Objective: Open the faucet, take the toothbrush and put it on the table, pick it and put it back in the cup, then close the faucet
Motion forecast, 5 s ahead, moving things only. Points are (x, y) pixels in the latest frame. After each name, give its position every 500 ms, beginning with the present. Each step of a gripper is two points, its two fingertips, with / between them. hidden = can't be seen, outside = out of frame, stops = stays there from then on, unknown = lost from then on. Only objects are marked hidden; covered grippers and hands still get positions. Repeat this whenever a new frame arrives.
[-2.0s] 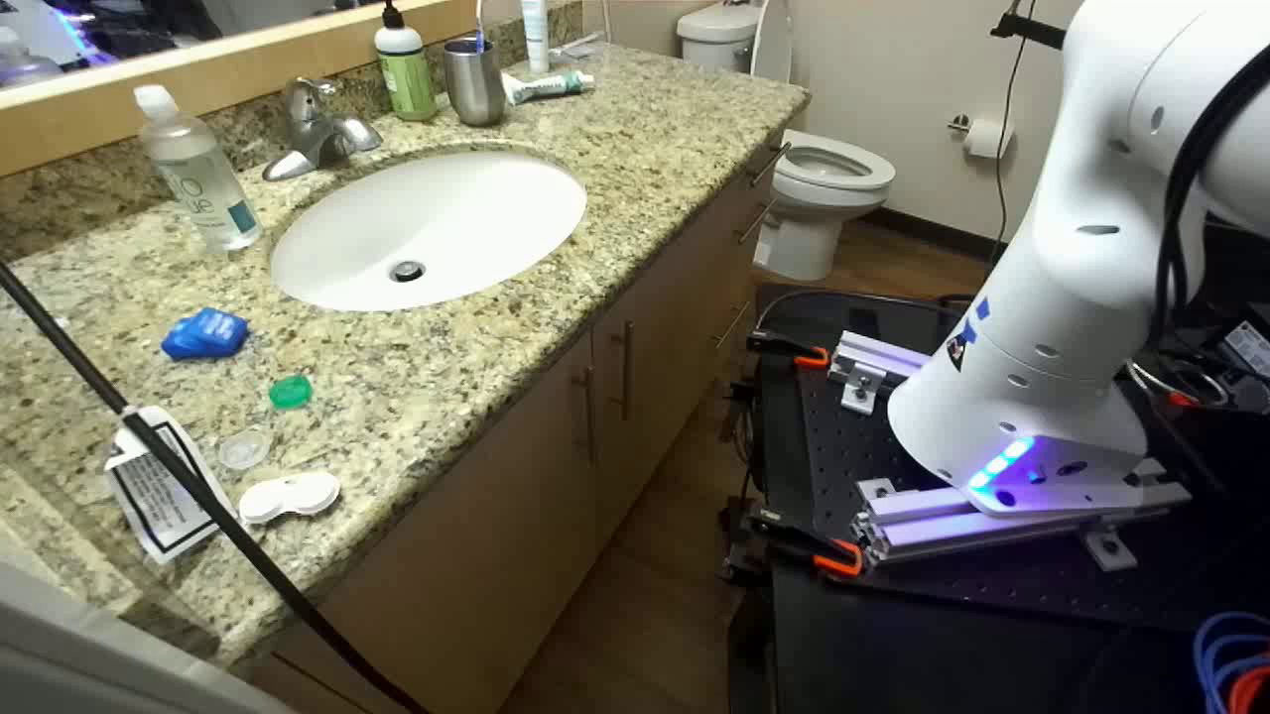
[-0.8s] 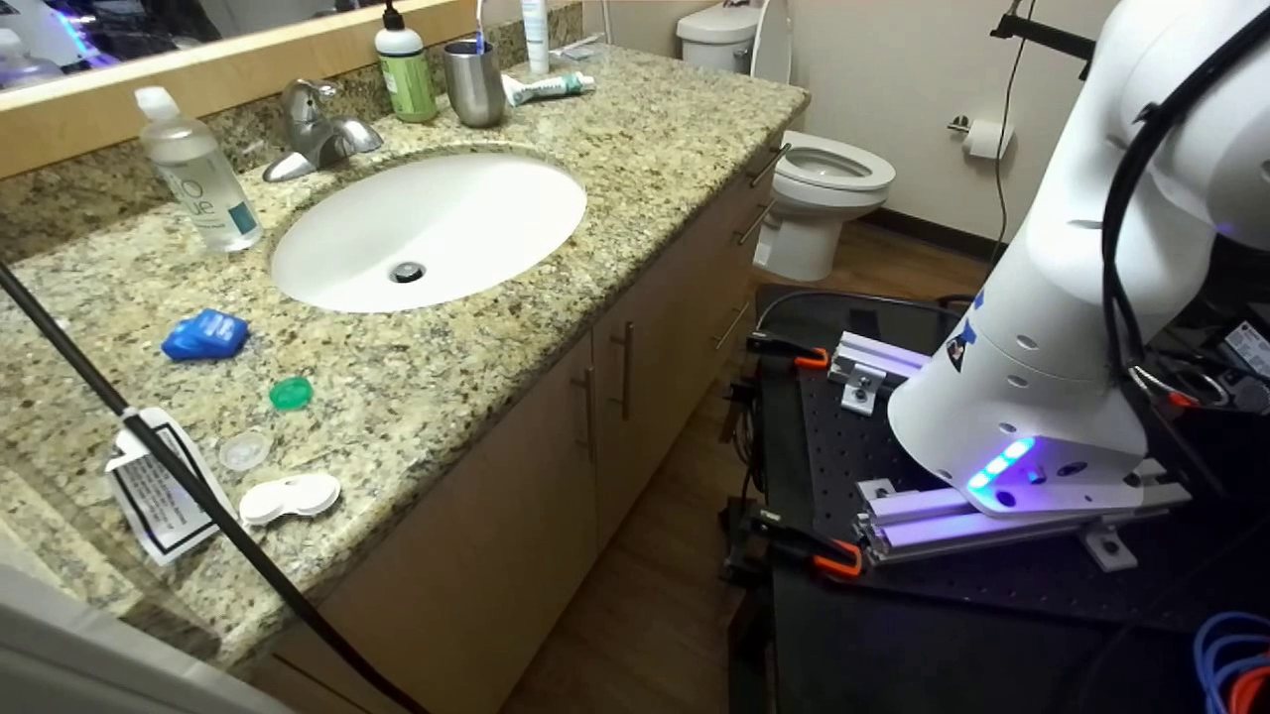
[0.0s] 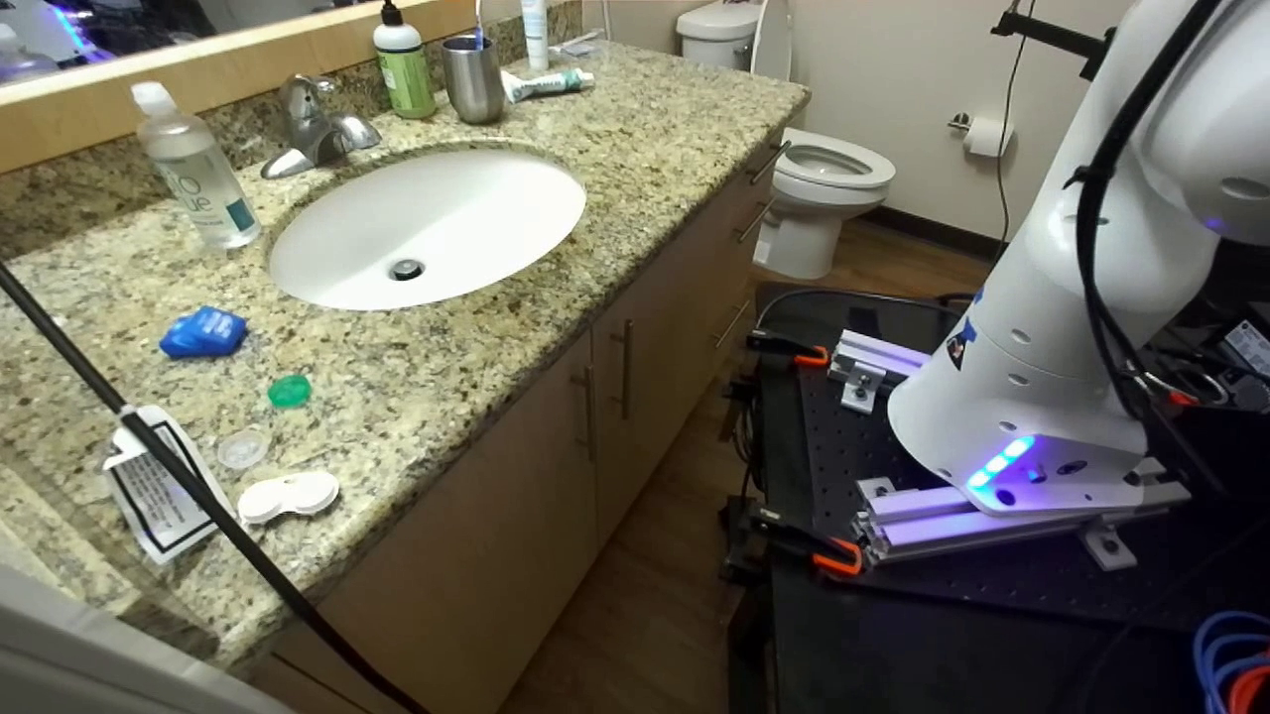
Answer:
gripper: outside outside (391, 26)/(322, 56) (383, 42)/(314, 70) (356, 85)/(285, 104) (354, 88)/(313, 100) (335, 95)/(312, 99) (300, 55)/(273, 52) outside outside outside

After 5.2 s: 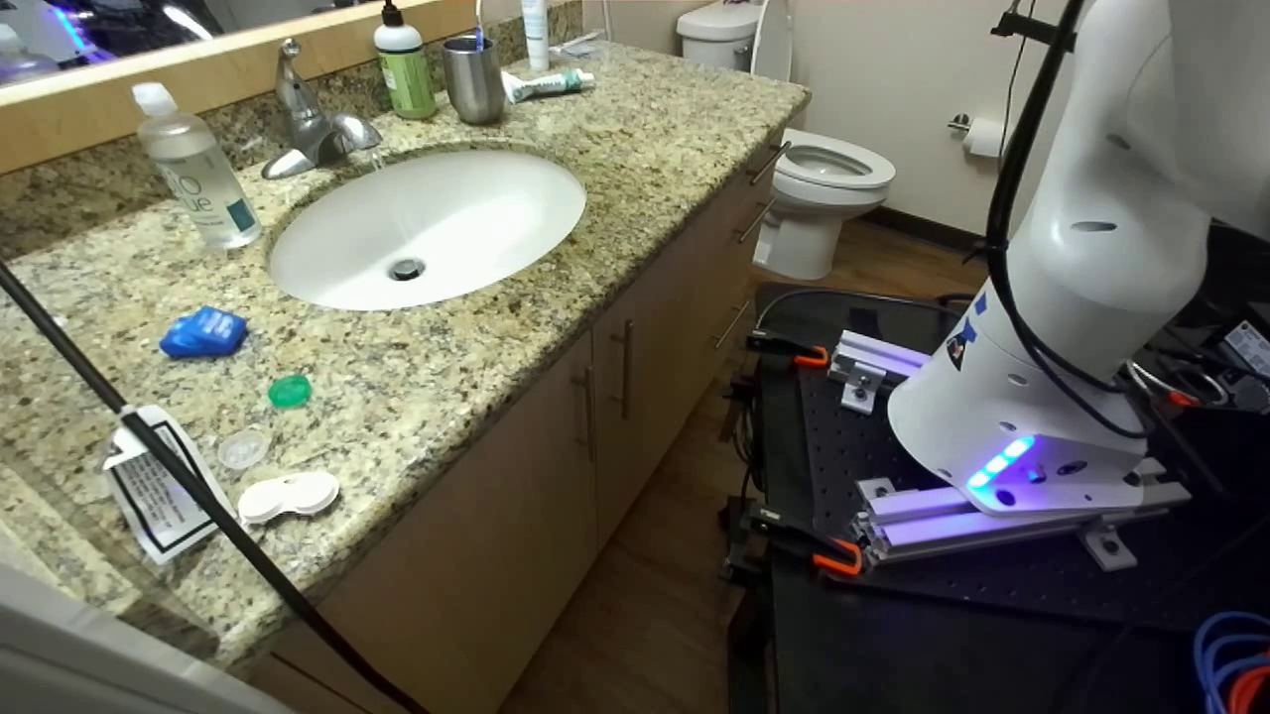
gripper: outside outside outside (520, 11)/(473, 8) (523, 17)/(483, 13) (496, 21)/(480, 19) (480, 18)/(477, 18) outside outside outside (570, 2)/(567, 2)

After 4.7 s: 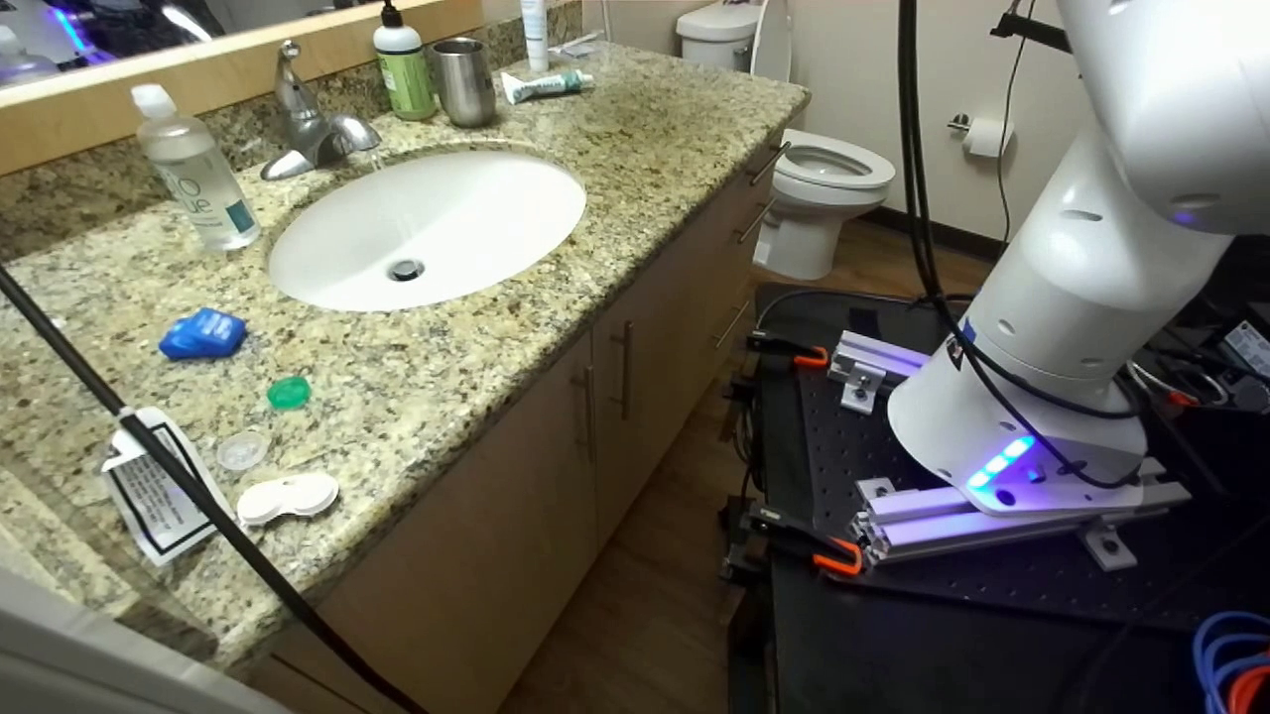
blue and white toothbrush: hidden (579, 58) (629, 71) (659, 127) stops
gripper: outside (580, 49)/(577, 50) (638, 69)/(632, 73) (638, 57)/(614, 69) outside outside outside outside/(616, 10) (647, 73)/(608, 98) (636, 86)/(595, 106) (611, 106)/(567, 115)

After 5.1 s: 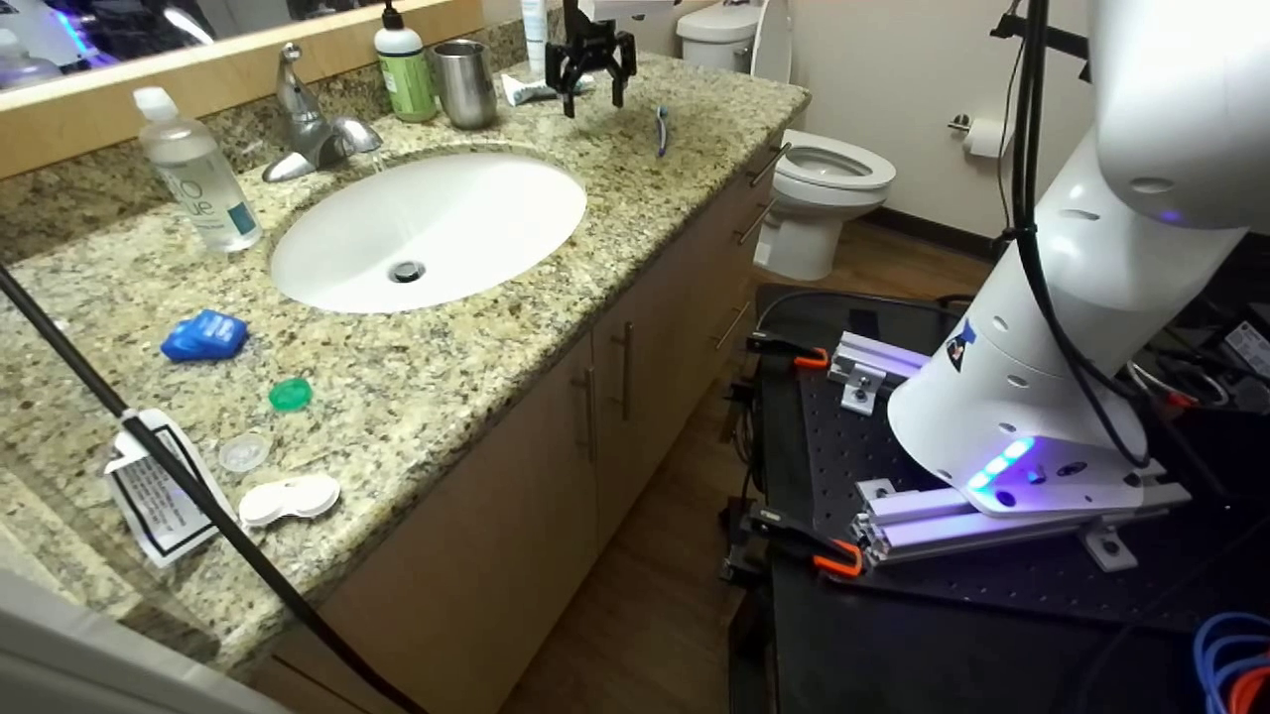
gripper: (616, 104)/(574, 115) (649, 80)/(616, 107) (640, 77)/(602, 101) (635, 70)/(599, 95) (629, 54)/(588, 77) (619, 81)/(569, 86) outside (611, 14)/outside (565, 65)/(527, 41) (559, 76)/(529, 50) (559, 93)/(535, 66)

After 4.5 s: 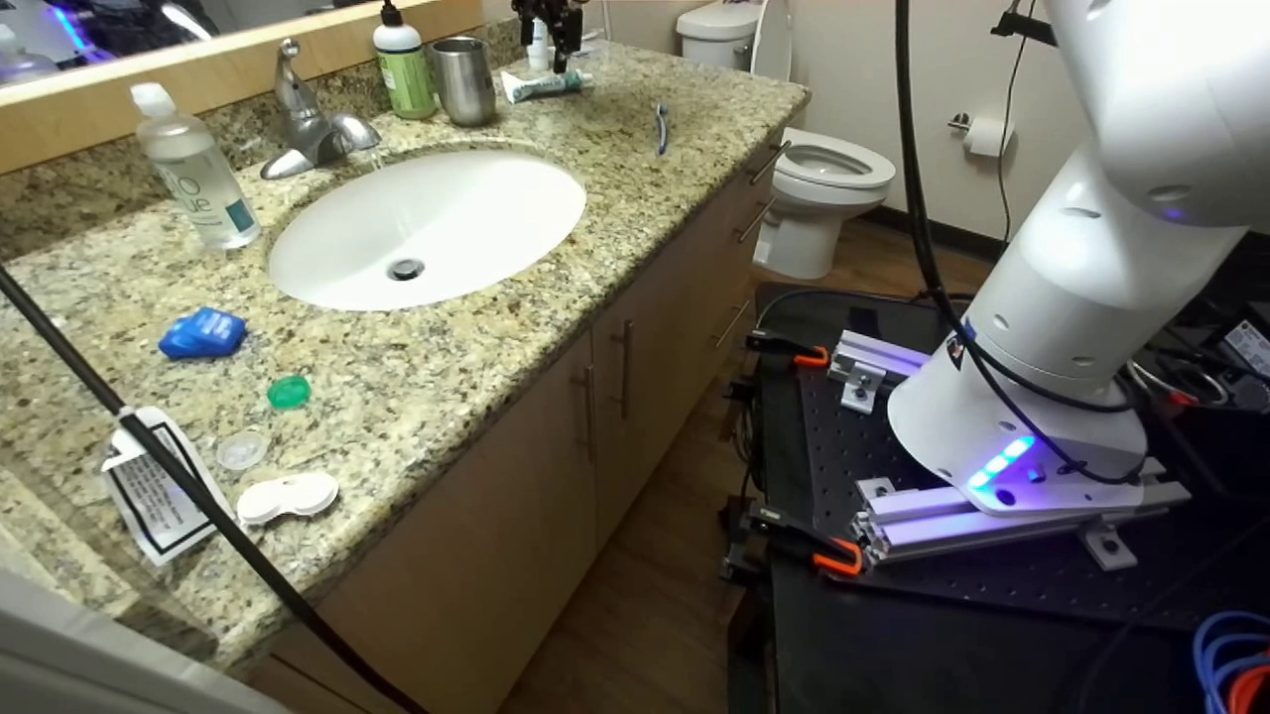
toothpaste tube: (546, 85) (545, 86) (544, 87) (545, 77) (550, 28) hidden hidden hidden hidden hidden hidden
gripper: (560, 73)/(529, 48) (558, 93)/(534, 67) (564, 98)/(546, 75) (554, 88)/(546, 78) (560, 44)/(556, 39) outside outside outside outside outside outside

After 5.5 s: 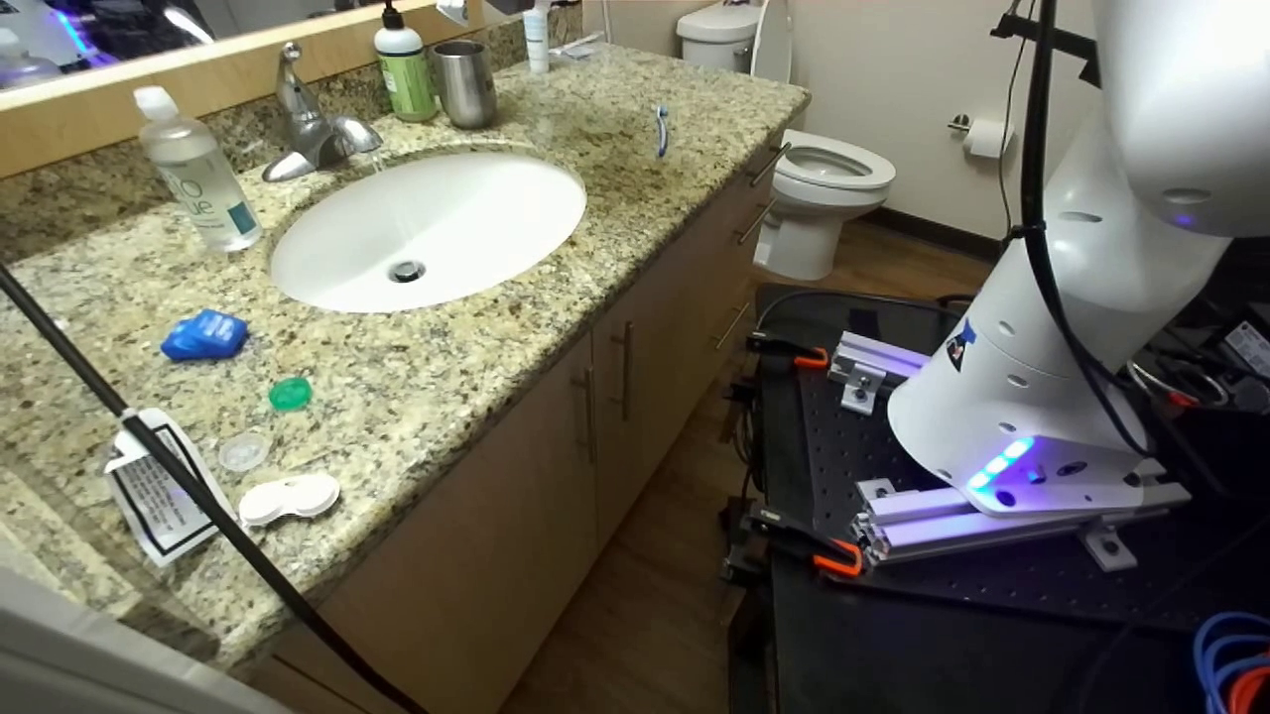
toothpaste tube: (456, 0) (458, 4) (462, 14) (462, 22) (460, 38) (462, 37) (482, 24) hidden hidden hidden hidden
gripper: outside outside outside outside (461, 16)/(453, 13) (463, 12)/(450, 8) (504, 1)/outside (520, 4)/outside outside outside (486, 0)/(414, 0)

